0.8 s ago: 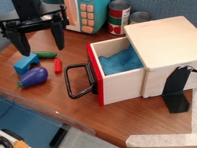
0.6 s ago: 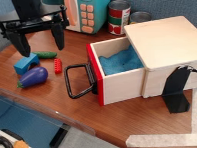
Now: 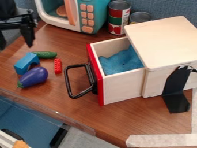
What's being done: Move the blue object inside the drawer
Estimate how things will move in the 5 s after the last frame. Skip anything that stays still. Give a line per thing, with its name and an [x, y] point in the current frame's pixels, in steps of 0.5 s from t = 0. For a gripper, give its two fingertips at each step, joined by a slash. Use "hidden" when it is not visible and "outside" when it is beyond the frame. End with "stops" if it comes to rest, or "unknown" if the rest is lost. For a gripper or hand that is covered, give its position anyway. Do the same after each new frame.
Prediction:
blue arch block: [26, 63] [26, 63] [26, 63] [26, 63] [26, 63] [26, 63] [26, 63] [25, 61] [20, 48] [38, 44] [65, 31]
black robot gripper: [2, 49]/[30, 47] [0, 50]/[18, 51] [1, 49]/[20, 52] [5, 49]/[24, 52] [8, 55]/[27, 58] [10, 60]/[28, 64] [14, 65]/[33, 68] [17, 63]/[31, 65] [12, 51]/[29, 53] [31, 46]/[49, 47] [57, 35]/[76, 34]

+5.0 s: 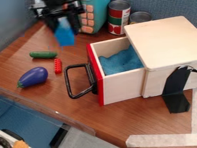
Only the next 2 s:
blue arch block: [65, 31] [90, 39] [108, 46] [112, 53] [117, 60]
black robot gripper: [57, 35]/[76, 34] [82, 43]/[101, 42] [99, 50]/[118, 50] [103, 57]/[122, 56] [108, 63]/[127, 61]

